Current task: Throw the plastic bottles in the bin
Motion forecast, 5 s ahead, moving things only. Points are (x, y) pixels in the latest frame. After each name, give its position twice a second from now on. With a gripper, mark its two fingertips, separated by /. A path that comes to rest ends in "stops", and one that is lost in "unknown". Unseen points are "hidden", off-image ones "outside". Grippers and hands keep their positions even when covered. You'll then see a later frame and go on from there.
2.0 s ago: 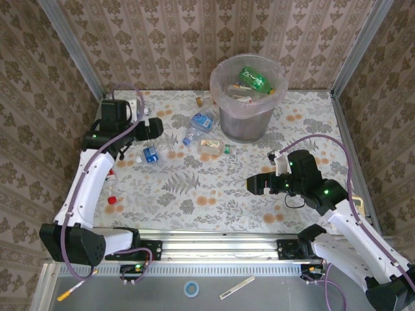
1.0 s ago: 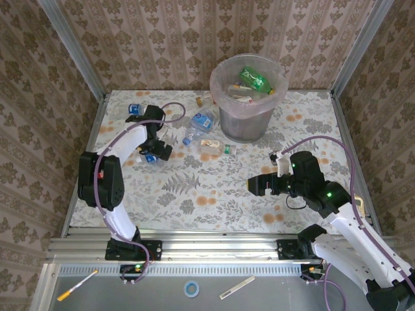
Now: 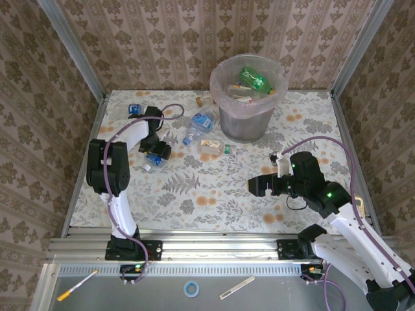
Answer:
clear Pepsi bottle with white cap: (160, 154) (161, 154) (163, 153) (165, 152) (165, 145) (167, 131) (169, 115) (172, 102) (179, 98) (219, 60) (256, 80)
robot's left gripper: (150, 154)/(165, 158) (154, 155)/(166, 157) (157, 158)/(168, 159) (160, 155)/(171, 154) (159, 146)/(169, 145) (164, 134)/(172, 132) (168, 118)/(174, 115) (173, 103)/(177, 101) (178, 100)/(182, 98) (210, 68)/(214, 66) (222, 68)/(236, 62)

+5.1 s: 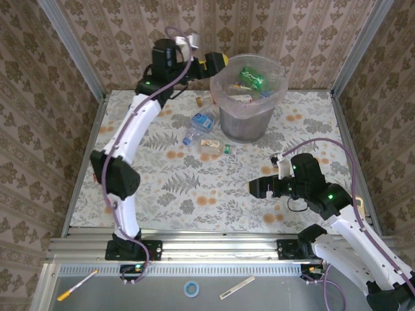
robot's left gripper: (212, 65)/(226, 59) (188, 77)/(205, 78) (165, 102)/(185, 110) (158, 124)/(178, 133) (151, 140)/(172, 149) (149, 147)/(169, 156) (148, 149)/(168, 158) (146, 151)/(167, 160) stops
robot's right gripper: (249, 184)/(267, 180) (248, 184)/(266, 180) (246, 183)/(264, 179) (238, 170)/(257, 168) (232, 159)/(250, 158) (227, 154)/(246, 153) (225, 152)/(242, 147) (221, 150)/(238, 143) (218, 157)/(233, 150) (216, 160)/(230, 154) (217, 160)/(226, 156)

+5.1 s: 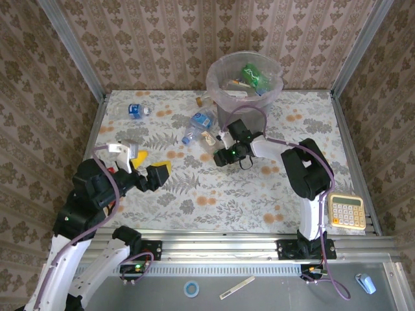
clear bottle with cream label and green band: (210, 143) (213, 150) (212, 152) (208, 154) (206, 158) (206, 158) (201, 157) (195, 155) (191, 148) (194, 130) (206, 95)
robot's left gripper: (147, 154)/(167, 162) (156, 156)/(174, 160) (176, 164)/(191, 163) (189, 156)/(201, 150) (196, 151)/(203, 147) (198, 150)/(203, 147) (192, 149)/(200, 147) (185, 144)/(193, 143) (178, 136)/(188, 136) (184, 128)/(193, 129) (194, 98)/(203, 98)
robot's right gripper: (218, 161)/(226, 157) (222, 170)/(228, 167) (221, 175)/(228, 172) (216, 177)/(222, 173) (214, 182)/(219, 178) (213, 182)/(222, 176) (214, 184)/(231, 172) (226, 185)/(244, 172) (236, 183)/(255, 173) (241, 181)/(261, 172) (244, 184)/(264, 175)

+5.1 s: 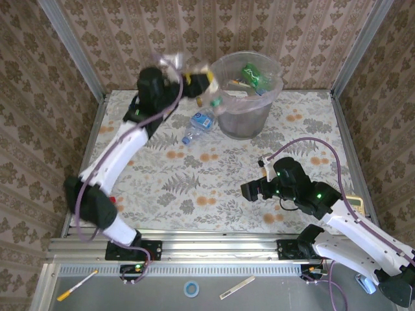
clear bottle with cream label and green band: (209, 87) (231, 69) (235, 72) stops
robot's left gripper: (200, 75)/(209, 74) (206, 53)/(224, 47) (155, 72)/(178, 69) (132, 108)/(157, 102) (118, 137)/(143, 128) (103, 162)/(125, 148) (96, 179)/(115, 160) (96, 187)/(112, 168) (100, 187)/(116, 169) (102, 192)/(118, 174) (106, 190)/(118, 177)

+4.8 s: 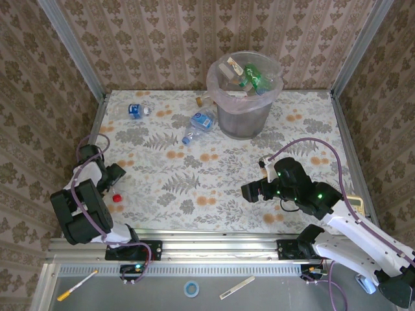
clear bottle with red label and cap: (108, 179) (109, 176) (117, 161) (137, 146) (163, 143) (189, 139) (196, 135) (223, 82) (252, 84) (243, 94) (243, 107)
robot's left gripper: (104, 193)/(119, 177) (108, 187)/(119, 176) (114, 174)/(125, 163) (132, 158)/(145, 150) (156, 148)/(170, 145) (183, 144)/(196, 145) (190, 141)/(203, 144) (209, 96)/(223, 99) (199, 68)/(222, 68) (159, 96)/(183, 96) (144, 121)/(168, 122)

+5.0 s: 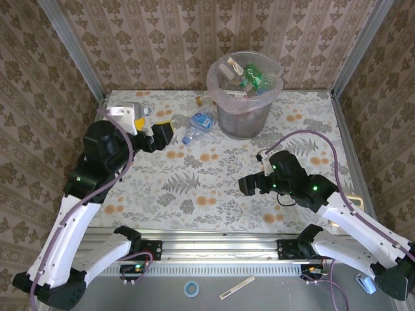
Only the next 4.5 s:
clear bottle with cream label and green band: (234, 73) (234, 73) (234, 73) (234, 71) (234, 66) (235, 63) stops
clear bottle with red label and cap: (243, 107) (243, 107) (243, 107) (242, 106) (240, 102) (239, 98) stops
water bottle with light blue label and cap: (200, 126) (200, 126) (200, 126) (200, 126) (200, 126) (200, 125) (202, 124) (205, 125) (206, 131) (209, 144)
grey bin with plastic liner: (244, 94) (244, 94) (244, 94) (244, 93) (242, 88) (241, 85) stops
robot's left gripper: (144, 121)/(168, 122) (139, 138)/(163, 140) (132, 153)/(156, 155) (128, 162)/(151, 163) (126, 167)/(148, 167) (125, 167)/(148, 167) (125, 167)/(148, 167) (126, 166)/(149, 166) (130, 165)/(152, 164) (133, 166)/(155, 166)
robot's right gripper: (242, 180)/(263, 173) (223, 164)/(244, 163) (204, 150)/(223, 157) (189, 135)/(206, 146) (185, 135)/(202, 146) (184, 130)/(201, 142) (187, 132)/(200, 141) (193, 137)/(200, 142) (197, 145)/(203, 149) (202, 161)/(208, 164)

